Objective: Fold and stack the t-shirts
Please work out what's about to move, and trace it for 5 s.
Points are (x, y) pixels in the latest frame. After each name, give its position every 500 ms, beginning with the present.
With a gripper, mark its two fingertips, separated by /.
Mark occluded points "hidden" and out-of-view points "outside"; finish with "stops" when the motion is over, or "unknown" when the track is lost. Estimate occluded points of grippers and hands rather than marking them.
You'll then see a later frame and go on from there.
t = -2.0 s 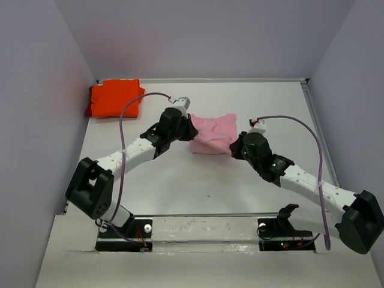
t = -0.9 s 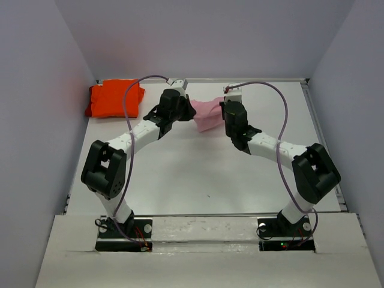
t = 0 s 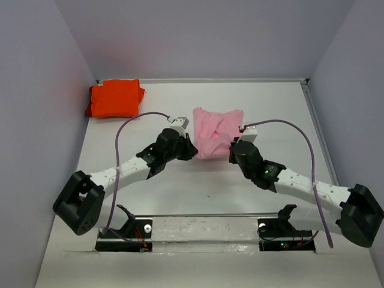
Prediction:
pink t-shirt: (217, 134) (214, 137) (212, 141) (210, 143) (210, 139) (210, 135) (211, 133) (210, 132) (205, 127) (203, 120) (204, 119)
robot's left gripper: (197, 150)/(197, 150) (201, 168)/(201, 168) (198, 151)/(198, 151) (190, 134)/(190, 134) (182, 126)/(200, 124) (178, 118)/(197, 117) (154, 90)/(174, 88) (154, 93)/(173, 92) (154, 92)/(174, 91) (157, 93)/(176, 93) (160, 93)/(179, 94)
robot's right gripper: (231, 146)/(231, 146) (234, 172)/(234, 172) (239, 158)/(239, 158) (230, 135)/(230, 135) (221, 122)/(240, 122) (219, 116)/(238, 114) (206, 133)/(223, 129) (204, 137)/(221, 133) (198, 123)/(215, 119) (194, 114)/(210, 109) (192, 103)/(208, 98)

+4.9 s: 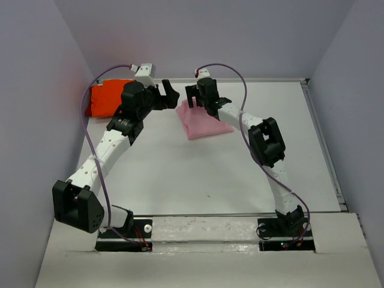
pink t-shirt: (204, 119) (204, 118) (205, 119) (206, 122) (209, 129) (212, 136) stops
robot's left gripper: (159, 93)/(178, 94) (162, 93)/(180, 94) (163, 94)/(181, 95) (162, 94)/(180, 95) (162, 94)/(180, 95) (162, 96)/(180, 96) (160, 99)/(178, 99) (160, 101)/(178, 100) (161, 102)/(179, 102) (161, 103)/(179, 102) (171, 146)/(185, 142)
robot's right gripper: (192, 99)/(209, 95) (192, 106)/(208, 101) (195, 92)/(213, 87) (195, 124)/(211, 119) (197, 135)/(212, 132) (201, 144)/(218, 141) (202, 139)/(218, 127) (210, 161)/(222, 147) (201, 157)/(213, 143) (206, 150)/(206, 150) (208, 148)/(208, 148)

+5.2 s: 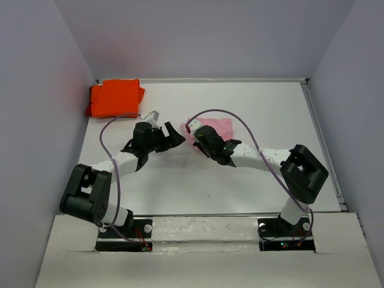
pink t-shirt: (210, 136) (210, 136) (210, 135) (211, 136) (212, 136) (216, 137) (219, 138) (221, 141) (223, 144) (222, 144) (220, 142)
robot's left gripper: (171, 143)/(184, 139) (177, 156)/(187, 149) (186, 157)/(189, 147) (189, 149)/(192, 138) (193, 142)/(196, 131) (201, 138)/(204, 129) (203, 136)/(208, 129) (197, 137)/(206, 132) (200, 141)/(203, 139) (201, 140)/(207, 136) (201, 142)/(208, 138)
robot's right gripper: (207, 144)/(207, 144) (207, 145)/(207, 145) (207, 145)/(207, 145) (207, 148)/(207, 148) (207, 150)/(207, 150) (208, 150)/(208, 150) (209, 151)/(209, 151) (211, 156)/(211, 156) (215, 160)/(215, 160) (215, 159)/(215, 159) (212, 151)/(212, 151)

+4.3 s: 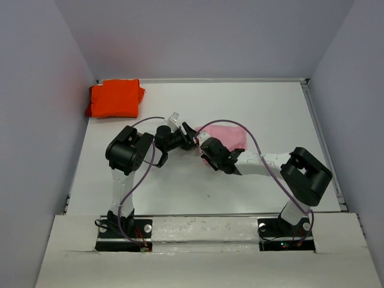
pink t-shirt: (223, 144) (221, 143) (219, 142) (217, 140) (217, 141) (215, 136) (203, 119) (182, 104) (161, 91) (145, 89) (149, 85)
robot's left gripper: (200, 140)/(206, 136) (201, 141)/(207, 137) (200, 145)/(207, 141) (197, 147)/(206, 143) (203, 146)/(203, 146) (202, 139)/(202, 139) (186, 107)/(186, 107) (165, 98)/(165, 98) (151, 84)/(151, 84) (130, 82)/(130, 82) (141, 78)/(141, 78)
robot's right gripper: (215, 160)/(215, 160) (212, 153)/(212, 153) (213, 149)/(213, 149) (213, 146)/(213, 146) (213, 147)/(213, 147) (211, 161)/(226, 150) (206, 174)/(221, 164) (200, 183)/(214, 172) (196, 193)/(208, 180) (191, 194)/(203, 181) (189, 193)/(201, 180)

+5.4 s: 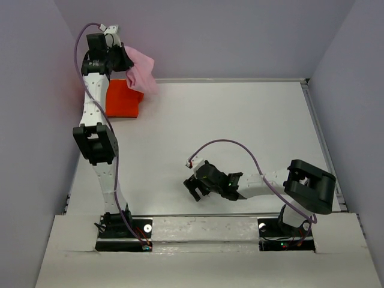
pink t-shirt: (140, 71) (137, 88) (131, 91) (128, 94) (126, 92) (124, 92) (121, 93) (115, 95) stops
robot's left gripper: (132, 64)/(132, 64) (129, 80)/(129, 80) (116, 85)/(116, 85) (110, 91)/(110, 91) (107, 89)/(107, 89) (106, 79)/(106, 79) (102, 92)/(102, 92) (85, 100)/(102, 94) (88, 95)/(104, 88) (106, 55)/(126, 52) (145, 101)/(164, 102)
robot's right gripper: (189, 193)/(201, 180) (188, 193)/(200, 180) (188, 192)/(200, 180) (188, 192)/(200, 180) (188, 192)/(200, 180) (188, 192)/(199, 179) (187, 192)/(199, 179) (187, 192)/(199, 179) (187, 192)/(199, 179) (190, 192)/(202, 179) (195, 188)/(209, 176)

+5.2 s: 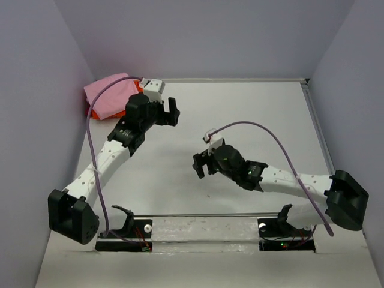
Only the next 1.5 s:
robot's left gripper: (158, 107)/(177, 111) (156, 134)/(174, 135) (155, 147)/(173, 147) (155, 147)/(173, 147)
robot's right gripper: (193, 164)/(209, 154) (223, 124)/(243, 123) (235, 143)/(253, 144) (230, 143)/(248, 144)

